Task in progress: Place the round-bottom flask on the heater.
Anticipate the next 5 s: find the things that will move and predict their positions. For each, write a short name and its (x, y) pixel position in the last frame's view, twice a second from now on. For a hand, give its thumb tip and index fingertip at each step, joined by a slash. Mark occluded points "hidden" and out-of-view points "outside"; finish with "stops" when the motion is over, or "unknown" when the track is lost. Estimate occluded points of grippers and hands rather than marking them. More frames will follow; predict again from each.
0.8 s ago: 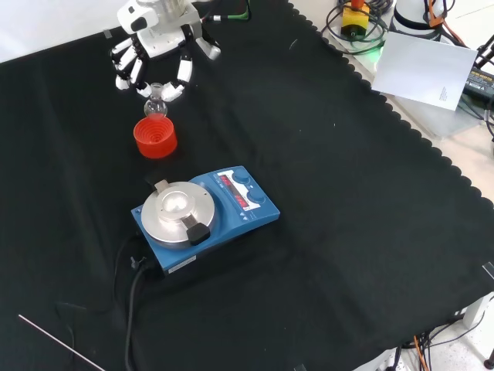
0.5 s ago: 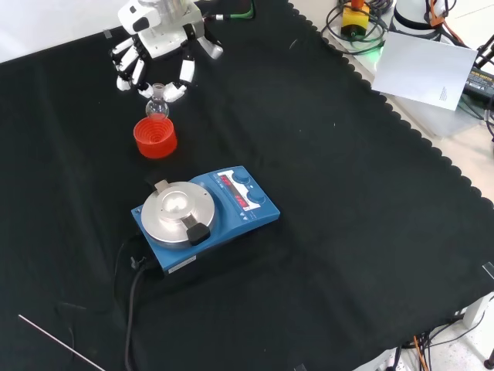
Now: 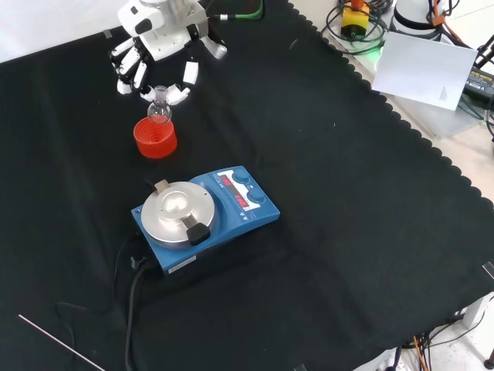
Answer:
round-bottom glass flask: (160, 107) (162, 119) (169, 142) (175, 156) (182, 165) (180, 173) (179, 181) (177, 189) (176, 192) (176, 194) (176, 196)
white five-fingered robot hand: (169, 98)/(152, 98) (172, 109)/(154, 110) (179, 131)/(162, 133) (186, 145)/(168, 148) (193, 154)/(175, 158) (191, 161)/(173, 166) (190, 169)/(171, 174) (188, 176)/(169, 182) (188, 178)/(168, 185) (187, 180)/(167, 187) (186, 181)/(166, 189)

